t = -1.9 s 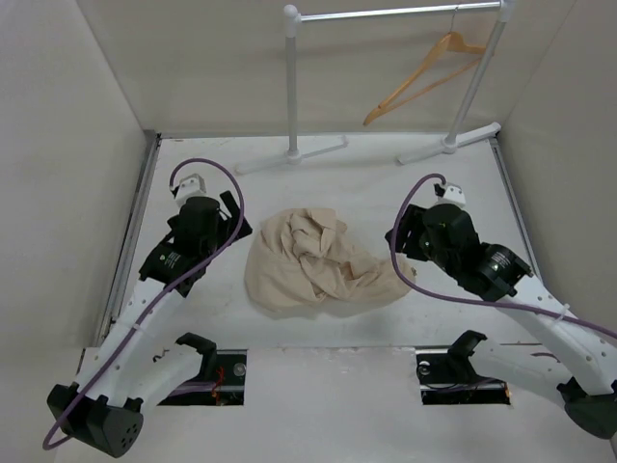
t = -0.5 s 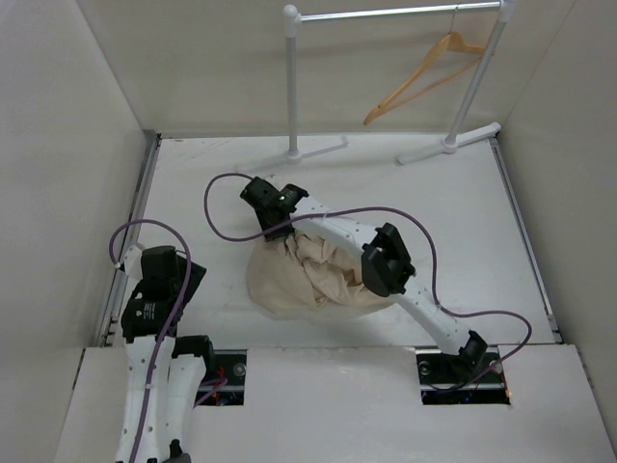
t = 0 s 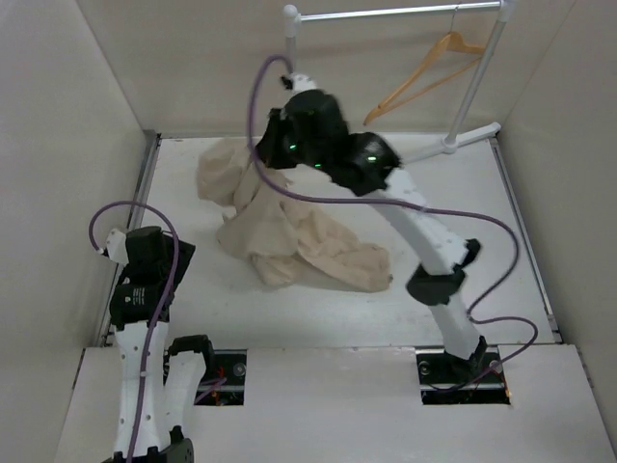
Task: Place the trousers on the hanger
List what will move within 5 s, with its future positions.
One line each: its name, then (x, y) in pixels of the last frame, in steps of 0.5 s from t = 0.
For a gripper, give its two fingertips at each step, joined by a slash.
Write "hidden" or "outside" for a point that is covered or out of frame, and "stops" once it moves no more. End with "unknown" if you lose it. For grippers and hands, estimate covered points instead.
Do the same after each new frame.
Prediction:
beige trousers: (284, 224) (313, 262) (316, 273) (316, 273) (318, 271) (322, 269) (324, 268) (326, 269) (321, 268) stops
robot's left gripper: (178, 264)/(188, 245) (167, 236)/(176, 216) (221, 268)/(237, 257) (222, 266)/(239, 253) (228, 286)/(230, 284) (194, 288)/(207, 273) (213, 230)/(233, 218) (228, 231)/(231, 230) (170, 225)/(183, 207) (195, 217)/(212, 203) (193, 211)/(210, 198)
robot's right gripper: (256, 150)/(256, 150) (390, 224)/(403, 230) (402, 259)/(406, 260) (318, 299)/(341, 291) (334, 270)/(338, 269) (459, 246)/(468, 260) (455, 235)/(481, 254) (431, 265)/(451, 276) (424, 255)/(441, 267) (444, 236)/(461, 253) (453, 251)/(454, 253)

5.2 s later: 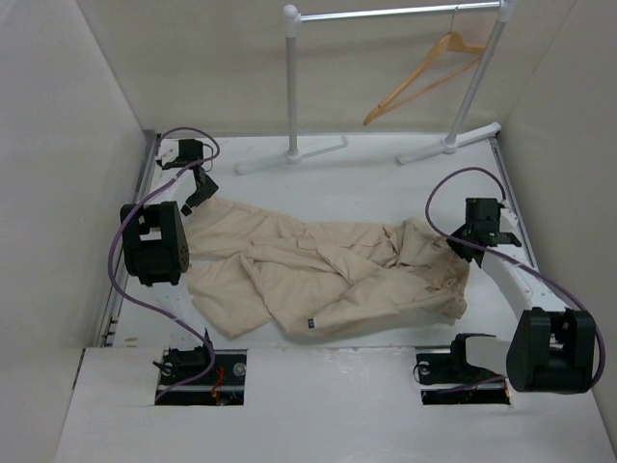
beige trousers: (320, 268) (326, 267) (331, 253) (335, 240) (335, 234) (335, 234) (336, 234) (343, 222) (335, 230) stops
robot's left gripper: (191, 211)/(208, 198) (203, 203)/(207, 201) (169, 190)/(170, 189) (163, 151)/(166, 147) (188, 211)/(201, 195) (183, 302)/(192, 282) (197, 301)/(198, 298) (178, 222)/(181, 216) (158, 296)/(161, 278) (172, 286)/(175, 280) (174, 298)/(179, 284)
robot's right gripper: (454, 245)/(454, 245) (463, 221)/(463, 221) (488, 215)/(488, 215) (500, 188)/(500, 189) (451, 174)/(454, 178) (387, 244)/(393, 248) (381, 255)/(391, 259) (391, 255)/(403, 261) (394, 258)/(403, 262) (390, 271)/(401, 276) (391, 277)/(406, 286)

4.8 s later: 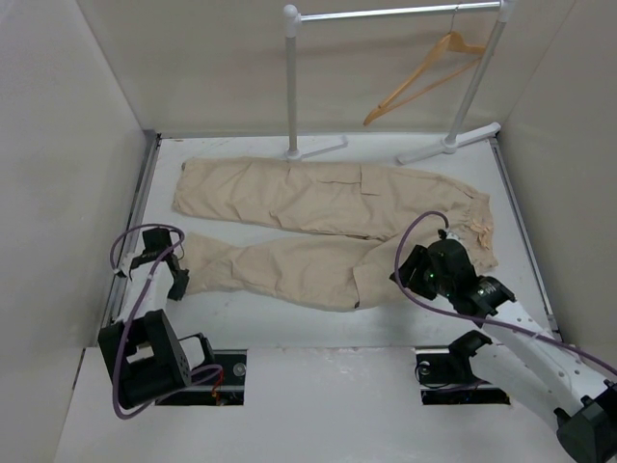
beige trousers: (335, 230) (335, 230) (335, 230) (330, 231) (325, 232) stops
robot's left gripper: (179, 295)/(181, 292) (172, 256)/(181, 242) (187, 233)/(194, 229) (182, 239)/(184, 237) (145, 219)/(149, 215) (186, 226)/(196, 212) (189, 275)/(197, 259) (165, 311)/(169, 292) (158, 293)/(159, 291) (143, 244)/(145, 240) (168, 314)/(174, 297)
robot's right gripper: (391, 276)/(406, 283) (397, 280)/(398, 280) (390, 278)/(394, 280) (392, 270)/(405, 278) (447, 269)/(448, 271) (481, 273)/(487, 289) (466, 262)/(474, 278) (455, 263)/(465, 283) (458, 275)/(458, 275) (463, 244)/(463, 244) (456, 254)/(456, 254)

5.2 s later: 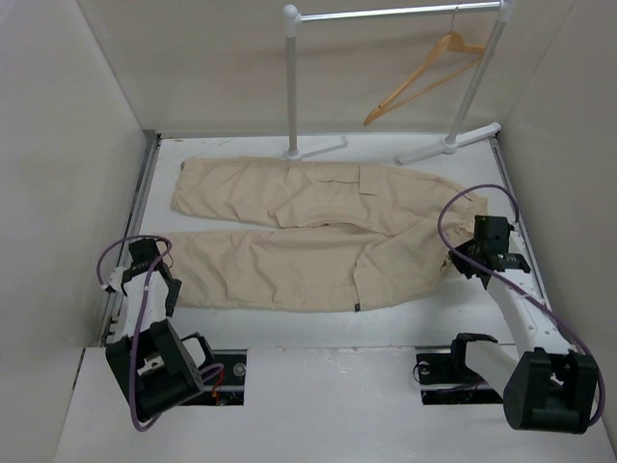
beige trousers: (321, 233) (323, 214) (325, 201) (330, 195) (330, 196) (330, 197) (330, 198) (326, 219) (322, 237) (321, 241) (330, 242)
robot's left gripper: (169, 311)/(173, 299) (147, 231)/(148, 229) (166, 163)/(167, 162) (177, 140)/(181, 134) (188, 203)/(197, 187) (192, 222)/(198, 204) (195, 201)/(196, 199) (172, 239)/(172, 237) (164, 259)/(170, 240) (222, 239)/(235, 224) (220, 242)/(231, 227)
robot's right gripper: (452, 258)/(452, 258) (461, 247)/(461, 247) (466, 180)/(466, 180) (461, 161)/(464, 166) (461, 193)/(463, 197) (460, 228)/(468, 247) (463, 228)/(463, 228) (463, 248)/(463, 248) (468, 254)/(476, 277) (473, 252)/(478, 279) (477, 256)/(477, 259)

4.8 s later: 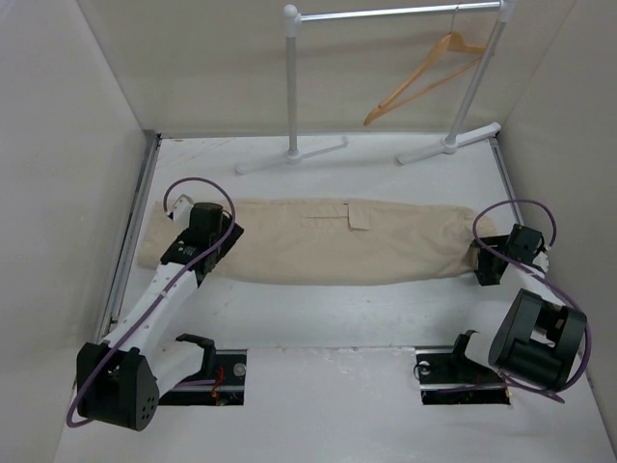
beige trousers: (321, 241) (350, 245) (348, 244) (321, 239) (298, 239) (288, 244) (287, 244) (285, 247) stops
robot's left gripper: (224, 242)/(237, 228) (234, 228)/(247, 214) (283, 206)/(300, 196) (182, 212)/(194, 194) (156, 232)/(166, 212) (191, 253)/(203, 237) (205, 240)/(213, 231) (194, 253)/(199, 247) (223, 222)/(230, 216) (208, 249)/(214, 242) (236, 234)/(245, 227)
robot's right gripper: (474, 246)/(477, 269) (511, 219)/(511, 219) (515, 197)/(515, 197) (380, 156)/(380, 156) (204, 189)/(225, 196) (323, 191)/(326, 192) (364, 271)/(382, 276) (371, 283)/(373, 283) (355, 248)/(356, 249) (355, 283)/(357, 285) (352, 210)/(353, 210)

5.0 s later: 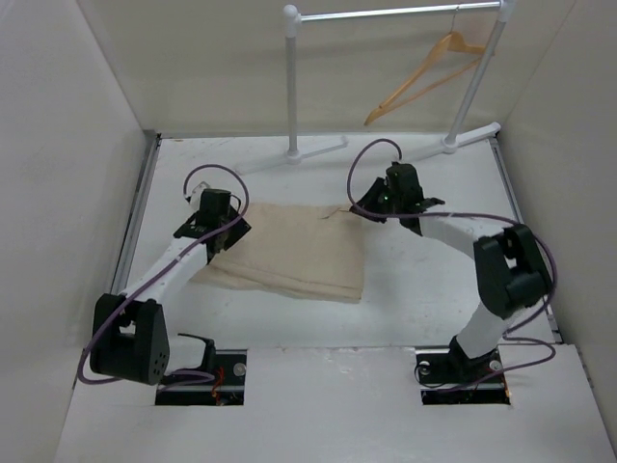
wooden hanger: (434, 71) (434, 71) (434, 71) (434, 71) (434, 71) (434, 65) (434, 57) (423, 100) (411, 143) (401, 183) (397, 200)
robot's left gripper: (236, 234)/(245, 227) (219, 258)/(227, 249) (244, 238)/(254, 230) (251, 233)/(262, 226) (251, 235)/(262, 227) (249, 234)/(259, 226) (253, 214)/(263, 206) (270, 180)/(283, 172) (329, 164)/(349, 157) (377, 183)/(399, 185) (390, 185)/(396, 186)
robot's right gripper: (352, 209)/(353, 210) (357, 210)/(367, 219) (398, 118)/(402, 121) (385, 95)/(399, 107) (385, 86)/(397, 97) (380, 94)/(384, 97) (381, 83)/(385, 86) (370, 132)/(373, 135) (364, 182)/(368, 184) (363, 224)/(366, 225) (362, 240)/(365, 241)

